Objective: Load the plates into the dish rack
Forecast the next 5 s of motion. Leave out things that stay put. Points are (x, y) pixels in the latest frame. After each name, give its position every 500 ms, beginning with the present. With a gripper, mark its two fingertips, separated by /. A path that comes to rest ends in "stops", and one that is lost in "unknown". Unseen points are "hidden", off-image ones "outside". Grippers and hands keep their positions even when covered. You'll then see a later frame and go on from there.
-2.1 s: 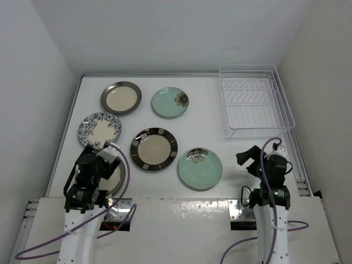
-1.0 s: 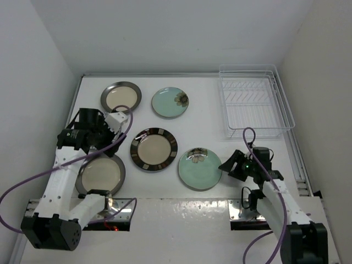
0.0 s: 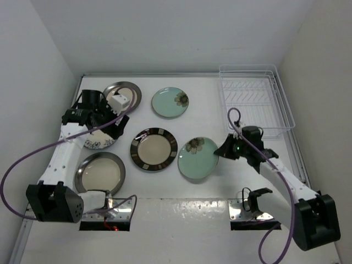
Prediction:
green plate with flower: (198, 158) (215, 95) (231, 74) (239, 72) (235, 79) (231, 86) (230, 83) (232, 83) stops
robot's left gripper: (109, 122)/(123, 133) (122, 119)/(133, 130) (123, 113)/(135, 123) (124, 116)/(135, 125) (124, 117)/(136, 126) (124, 117)/(136, 125) (123, 117)/(135, 125) (124, 117)/(135, 125) (124, 117)/(136, 125) (122, 126)/(132, 133) (118, 134)/(127, 139)
robot's right gripper: (215, 152)/(215, 152) (232, 84)/(232, 84) (255, 64)/(255, 64) (256, 58)/(256, 58) (248, 66)/(248, 66) (238, 76)/(238, 76) (239, 74)/(239, 74) (238, 75)/(243, 75) (233, 67)/(252, 65) (185, 82)/(200, 83) (183, 101)/(194, 106)

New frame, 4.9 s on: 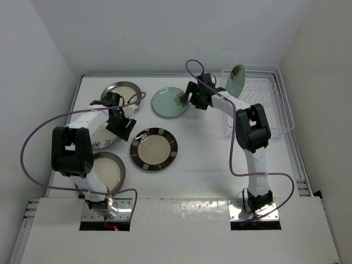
teal plate with flower: (170, 102) (169, 102) (167, 101) (205, 61) (269, 47) (260, 76) (253, 77) (253, 73) (252, 74) (244, 82) (240, 84)
robot's right gripper: (183, 101)/(196, 106) (182, 102)/(185, 105) (183, 101)/(183, 101) (224, 52)/(224, 52) (290, 41)/(290, 41) (275, 69)/(275, 69) (267, 68)/(267, 68) (269, 64)/(269, 64) (268, 65)/(268, 65) (257, 71)/(257, 71) (246, 72)/(255, 71)

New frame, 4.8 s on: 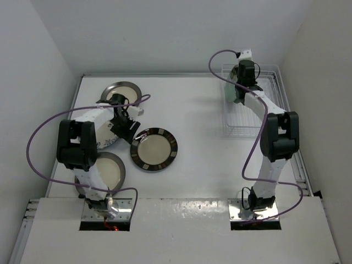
cream plate with grey rim: (100, 174) (100, 174) (100, 174) (100, 174) (100, 174) (108, 174) (109, 155) (109, 128) (133, 123) (163, 100) (231, 62)
robot's left gripper: (122, 137)/(131, 142) (122, 137)/(131, 143) (106, 115)/(117, 117) (72, 139)/(85, 133) (75, 174)/(86, 171) (92, 176)/(92, 176) (77, 158)/(77, 158) (95, 117)/(95, 117) (120, 107)/(120, 107) (115, 92)/(124, 100) (106, 92)/(118, 98)
robot's right gripper: (250, 75)/(251, 75) (250, 69)/(267, 69) (245, 56)/(268, 56) (189, 98)/(206, 90) (171, 107)/(185, 93) (169, 110)/(181, 94) (162, 113)/(173, 98) (142, 113)/(151, 102) (144, 108)/(144, 107) (169, 96)/(169, 96) (252, 46)/(253, 46)

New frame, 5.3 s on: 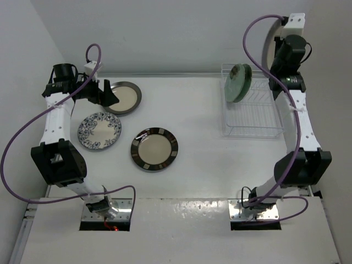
cream plate with grey rim: (276, 47) (269, 59) (259, 71) (249, 80) (248, 80) stops
cream plate with grey rim: (121, 97) (121, 97) (121, 97) (121, 97) (121, 97) (121, 97) (121, 97) (121, 97) (123, 97) (133, 96) (149, 93)
robot's left gripper: (105, 94)/(118, 100) (105, 99)/(119, 104) (105, 100)/(119, 105) (106, 100)/(119, 105) (106, 100)/(119, 105) (100, 103)/(115, 106) (97, 101)/(110, 98) (100, 103)/(112, 97) (105, 102)/(110, 99) (111, 101)/(113, 100) (130, 83)/(131, 83)
robot's right gripper: (291, 43)/(291, 43) (279, 62)/(279, 62) (271, 66)/(271, 66) (262, 70)/(262, 70) (255, 65)/(262, 64) (275, 51)/(291, 54) (257, 53)/(278, 55) (228, 68)/(248, 65) (221, 65)/(242, 60) (218, 64)/(239, 58) (185, 82)/(202, 72)

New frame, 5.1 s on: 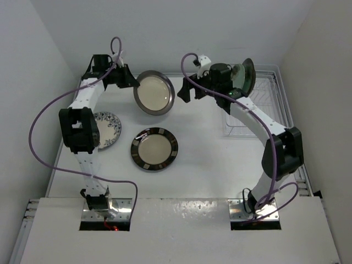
cream plate with grey rim: (154, 92) (164, 98) (173, 98) (216, 72) (260, 52) (267, 65) (265, 68) (263, 72) (264, 73) (263, 73) (261, 72)
robot's left gripper: (138, 84)/(138, 83) (147, 83)/(148, 83) (152, 85)/(154, 86) (128, 81)/(140, 81) (112, 91)/(125, 90) (110, 92)/(124, 91) (110, 93)/(124, 93) stops
robot's right gripper: (179, 93)/(194, 86) (182, 94)/(193, 93) (184, 100)/(184, 100) (220, 78)/(220, 78) (300, 50)/(301, 50) (279, 67)/(279, 67) (272, 70)/(272, 70) (275, 69)/(276, 69) (277, 72)/(277, 72) (276, 71)/(276, 71) (275, 67)/(275, 67)

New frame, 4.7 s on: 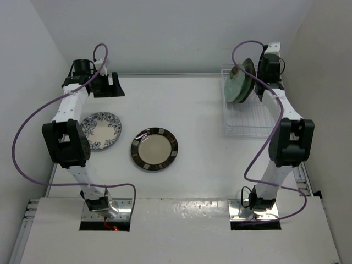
cream plate with grey rim: (263, 73) (260, 70) (260, 74) (258, 79) (257, 79) stops
plate with dark striped rim: (155, 149) (155, 149) (155, 149) (155, 149) (155, 149) (155, 149) (155, 151) (158, 156) (160, 151) (160, 138) (168, 119)
robot's left gripper: (110, 94)/(124, 94) (110, 94)/(124, 94) (110, 94)/(124, 94) (110, 95)/(124, 94) (110, 99)/(124, 98) (111, 99)/(125, 100) (126, 129)/(136, 135) (134, 146)/(138, 147) (146, 133)/(146, 133) (153, 117)/(153, 117) (147, 104)/(155, 115)
robot's right gripper: (276, 71)/(276, 71) (274, 67)/(274, 67) (274, 71)/(275, 71) (270, 79)/(270, 79) (264, 77)/(268, 77) (260, 73)/(274, 75) (266, 57)/(288, 62) (240, 71)/(262, 72) (201, 92)/(217, 85) (169, 125)/(174, 121) (172, 120)/(173, 120)

